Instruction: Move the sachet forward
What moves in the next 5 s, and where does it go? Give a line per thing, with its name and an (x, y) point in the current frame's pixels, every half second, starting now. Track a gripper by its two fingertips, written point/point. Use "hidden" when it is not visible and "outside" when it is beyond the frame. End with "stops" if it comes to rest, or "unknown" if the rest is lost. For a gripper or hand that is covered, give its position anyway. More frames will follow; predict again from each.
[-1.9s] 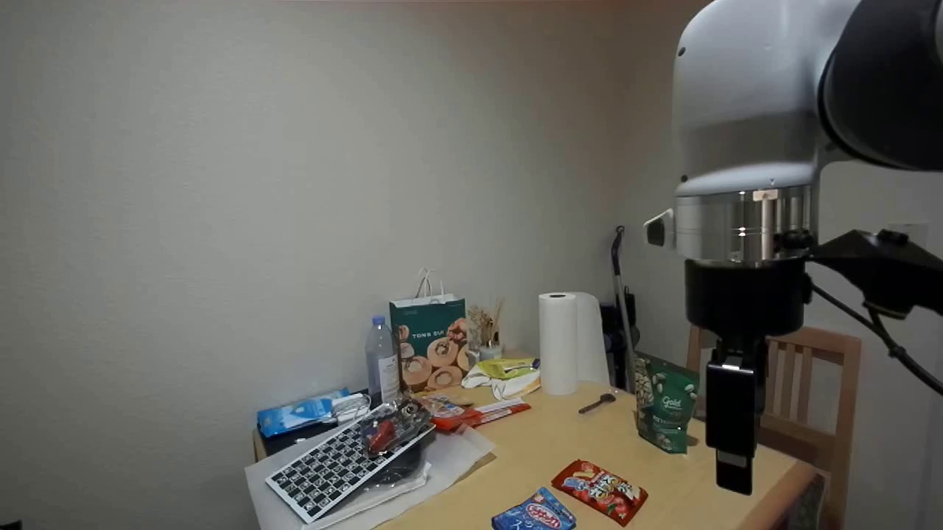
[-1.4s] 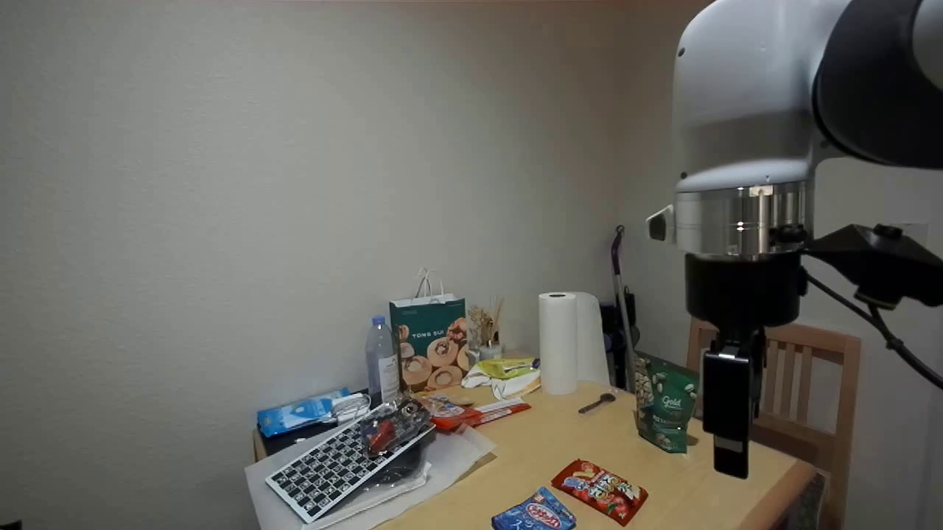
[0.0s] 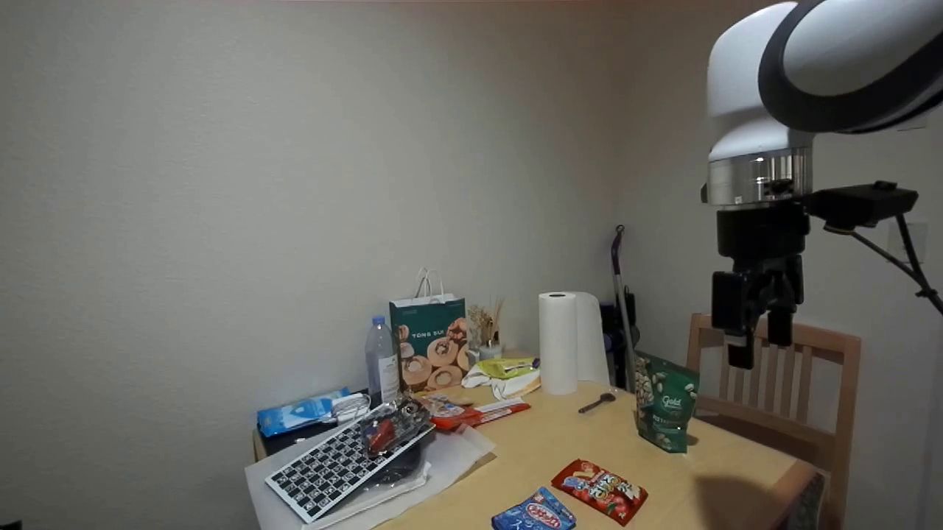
gripper: (781, 346)/(743, 367) (791, 348)/(744, 361) (789, 350)/(743, 362) (772, 335)/(724, 342) (757, 323)/(710, 329) (749, 322)/(703, 328) (713, 326)/(672, 333) (730, 355)/(689, 363) (728, 357)/(688, 366) (703, 365)/(666, 379) (693, 362)/(657, 376)

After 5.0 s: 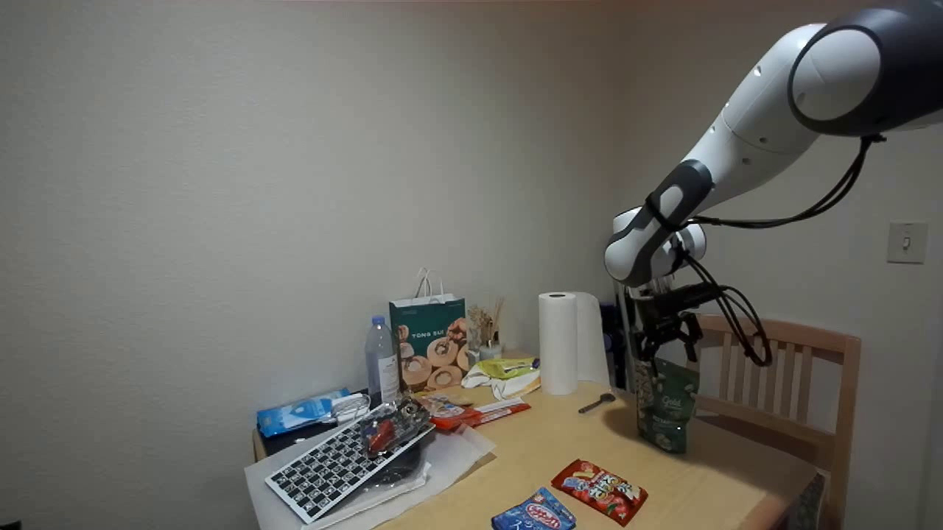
green snack sachet: (665, 402) (665, 402) (667, 403) (670, 404) (672, 405) (672, 405) (672, 405) (669, 403) (665, 402) (657, 394) (638, 381)
gripper: (693, 362)/(657, 376) (675, 370)/(652, 380) (685, 373)/(679, 376) (689, 373)/(688, 374) (690, 373)/(681, 377) (691, 370)/(664, 381) (689, 375)/(657, 390) (683, 381)/(668, 388) (671, 375)/(670, 376) (662, 367)/(661, 367) (634, 349)/(634, 349)

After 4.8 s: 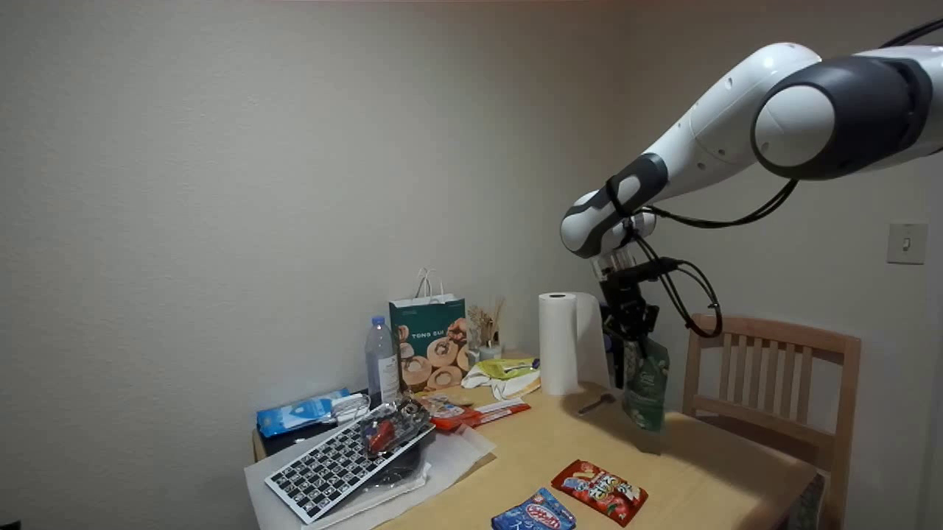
green snack sachet: (645, 383) (626, 377) (606, 385) (579, 398) (538, 418) (530, 424) (489, 465) (464, 484) (455, 495) (445, 501) (453, 505)
gripper: (646, 356)/(645, 356) (624, 346)/(623, 346) (622, 349)/(622, 350) (564, 368)/(564, 369) (532, 382)/(532, 383) (525, 389)/(525, 390) (481, 422)/(480, 423) (454, 440)/(454, 441) (444, 450)/(444, 451) (432, 457)/(432, 458) (442, 458)/(442, 459)

